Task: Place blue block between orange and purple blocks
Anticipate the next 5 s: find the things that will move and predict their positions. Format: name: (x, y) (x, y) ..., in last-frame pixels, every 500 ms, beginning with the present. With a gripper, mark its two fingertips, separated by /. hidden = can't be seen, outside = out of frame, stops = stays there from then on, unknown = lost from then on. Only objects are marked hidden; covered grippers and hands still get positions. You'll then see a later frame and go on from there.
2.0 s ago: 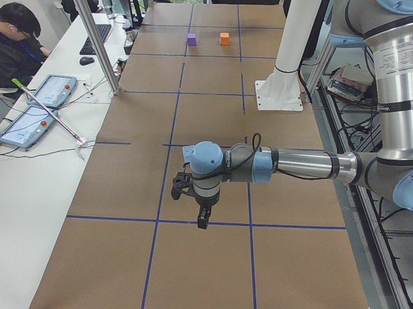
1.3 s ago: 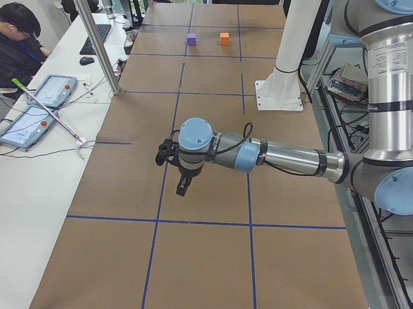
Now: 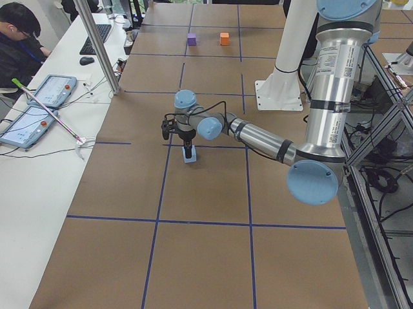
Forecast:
light blue block: (189, 154) (189, 154) (189, 154) (189, 153) (190, 152) (188, 132) (194, 114) (200, 96) (202, 90) stops
robot's left gripper: (188, 158)/(188, 143) (190, 157)/(189, 143) (190, 158)/(190, 144) (189, 165)/(188, 151) (189, 163)/(189, 150) (184, 135)/(185, 126) (191, 104)/(192, 97) (200, 94)/(200, 87) (198, 94)/(199, 84) (186, 99)/(188, 88) (176, 129)/(181, 116)
robot's right gripper: outside outside outside outside outside outside outside outside outside (210, 0)/outside (200, 15)/(199, 10)

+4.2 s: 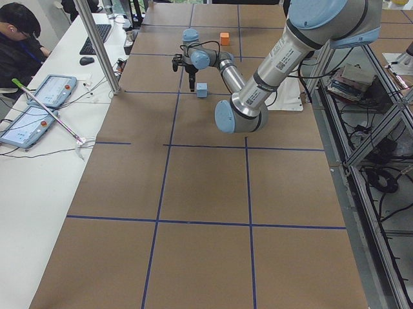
light blue block: (202, 90) (202, 90) hidden hidden hidden hidden hidden hidden hidden (201, 42) (208, 33)
robot's left gripper: (193, 92)/(193, 82) (179, 113)/(183, 101) (176, 136)/(182, 123) (177, 137)/(183, 124) (177, 137)/(183, 124) (177, 137)/(183, 124) (178, 137)/(183, 123) (178, 137)/(183, 123) (180, 136)/(185, 122) stops
robot's right gripper: outside (205, 4)/(203, 0) (197, 30)/(197, 24) (203, 61)/(204, 53) (200, 83)/(202, 75) (199, 89)/(201, 80) (200, 94)/(201, 84) (199, 93)/(200, 87) (195, 69)/(195, 64) (201, 45)/(201, 40) (209, 37)/(209, 33)

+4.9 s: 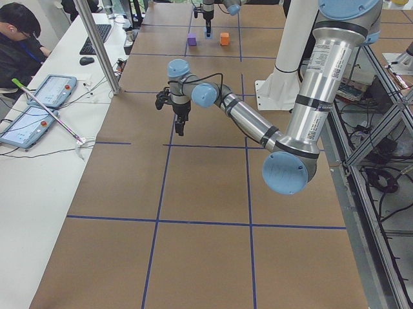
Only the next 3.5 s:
robot's left gripper: (181, 135)/(186, 122) (181, 135)/(186, 122) (181, 135)/(186, 121) (181, 138)/(187, 123) (180, 181)/(188, 164) (204, 217)/(209, 194) (208, 224)/(212, 200) (209, 228)/(213, 204)
robot's right gripper: (209, 37)/(209, 33) (210, 39)/(210, 34) (210, 39)/(209, 32) (207, 23)/(206, 17) (210, 4)/outside stops

